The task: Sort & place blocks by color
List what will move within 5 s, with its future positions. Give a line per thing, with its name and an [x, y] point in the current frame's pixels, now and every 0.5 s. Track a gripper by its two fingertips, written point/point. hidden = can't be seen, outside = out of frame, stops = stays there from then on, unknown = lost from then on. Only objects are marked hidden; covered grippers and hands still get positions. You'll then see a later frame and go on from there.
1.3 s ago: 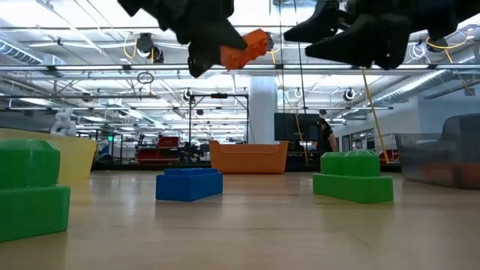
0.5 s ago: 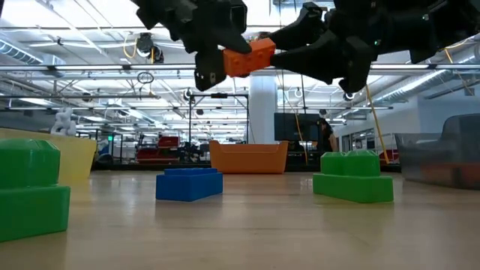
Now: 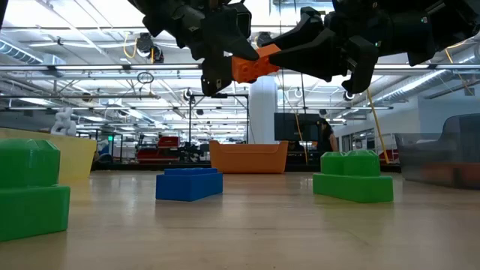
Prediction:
orange studded block: [256, 64] [292, 78] [329, 92] [365, 106] [429, 119] [458, 122] hidden hidden hidden hidden hidden
robot's left gripper: [253, 79]/[254, 61] [253, 79]/[254, 61] [229, 67]/[227, 43] [225, 78]/[222, 60] [222, 78]/[219, 60] [221, 77]/[218, 59] [219, 74]/[215, 54] [218, 70]/[212, 51] [191, 87]/[185, 70] [204, 80]/[213, 52] [193, 127]/[215, 112]
robot's right gripper: [271, 59]/[265, 51] [269, 61]/[267, 57] [303, 68]/[301, 64] [369, 88]/[369, 90] [431, 88]/[427, 95] [461, 99]/[458, 105] [462, 96]/[459, 106] [464, 85]/[459, 104] [413, 23]/[396, 54] [369, 60]/[353, 73] [361, 59]/[346, 68]

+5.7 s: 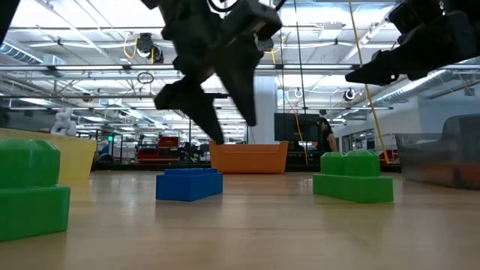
flat blue block: [189, 184] [188, 184] [187, 184] [222, 164] [249, 118] [235, 114] [234, 149] hidden hidden hidden hidden
robot's left gripper: [221, 142]/[249, 125] [182, 149]/[213, 138] [176, 189]/[210, 183] [216, 173]/[227, 176] [251, 119]/[257, 120] [237, 115]/[242, 116] [239, 117]/[250, 120] [254, 115]/[253, 118] [303, 79]/[295, 74] [344, 90]/[330, 89] [343, 161]/[321, 176]
robot's right gripper: [364, 64]/[348, 74] [369, 77]/[352, 84] [368, 76]/[352, 83] [368, 76]/[352, 84] [367, 92]/[355, 101] [361, 71]/[350, 84] [356, 57]/[347, 75] [357, 61]/[347, 76] [364, 19]/[355, 39] [369, 13]/[358, 38] [367, 28]/[357, 55]

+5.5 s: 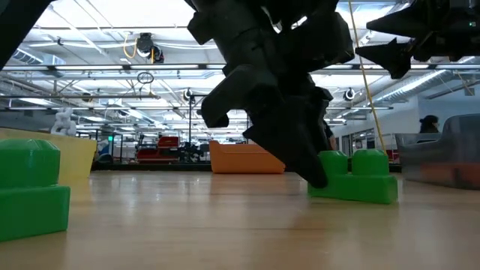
light green two-stud block: [353, 178] [283, 163] [208, 103] [161, 76] [67, 92] [33, 95] hidden hidden hidden hidden hidden
robot's left gripper: [326, 175]/[316, 181] [267, 156]/[259, 161] [195, 100]/[193, 101] [149, 80]/[151, 76] [46, 90]/[46, 90] [22, 91]/[21, 90] [34, 93]/[34, 88] [142, 102]/[140, 93] [216, 92]/[219, 86] [233, 79]/[240, 72] [234, 79]/[241, 73]
robot's right gripper: [366, 26]/[356, 49] [367, 15]/[357, 36] [364, 14]/[358, 31] [363, 16]/[357, 34] [363, 17]/[357, 35] [363, 18]/[357, 36] [363, 17]/[357, 36] [351, 29]/[346, 45] [357, 10]/[342, 33] outside outside

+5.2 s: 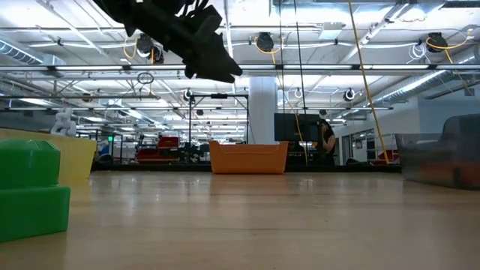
orange block: hidden hidden hidden hidden [475, 65] [470, 84] [469, 92] hidden hidden hidden hidden
robot's left gripper: [234, 80]/[241, 74] [234, 81]/[240, 75] [232, 84]/[238, 77] [232, 84]/[237, 76] [229, 87]/[234, 79] [229, 87]/[234, 79] [228, 88]/[233, 81] [226, 91]/[231, 83] [226, 91]/[232, 83] [232, 82]/[238, 71] [232, 72]/[237, 57]
robot's right gripper: outside outside outside outside outside outside outside outside outside/[462, 91] outside/[444, 80] [388, 86]/[375, 93]

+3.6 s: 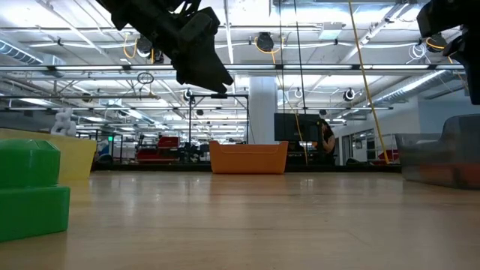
translucent gray bin: [445, 156] [445, 156] [445, 156] [445, 156] [452, 157] stops
robot's left gripper: [226, 91]/[231, 83] [226, 91]/[232, 83] [233, 79]/[239, 66] [229, 75]/[233, 61] [223, 80]/[226, 68] [226, 80]/[231, 70] [226, 80]/[230, 70] [225, 82]/[229, 72] [224, 82]/[229, 72] [217, 71]/[223, 55] [208, 59]/[215, 38]
robot's right gripper: outside/[478, 95] outside/[461, 90] [461, 54]/[426, 73] [385, 95]/[373, 100] [424, 155]/[411, 152] [453, 144]/[435, 144] [463, 141]/[441, 142] [422, 85]/[396, 98] [478, 60]/[424, 87] outside outside

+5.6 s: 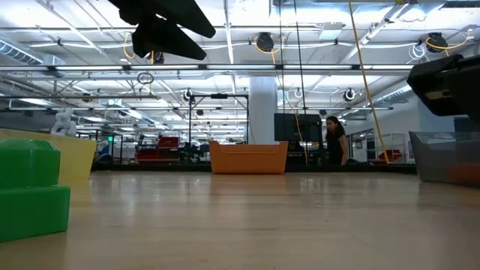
blue studded block: hidden hidden [475, 203] [475, 203] [475, 203] hidden hidden [315, 90] [283, 56] [273, 48] [273, 51]
robot's left gripper: [205, 55]/[213, 34] [205, 55]/[212, 34] [204, 53]/[211, 32] [203, 52]/[210, 30] [202, 52]/[210, 28] [201, 54]/[209, 30] [200, 56]/[207, 33] [212, 49]/[219, 30] [232, 28]/outside [254, 53]/[269, 27] [267, 67]/[283, 42]
robot's right gripper: outside outside outside outside outside outside outside [384, 118]/[353, 114] [283, 52]/[284, 46] [277, 54]/[278, 48] [276, 53]/[277, 47]

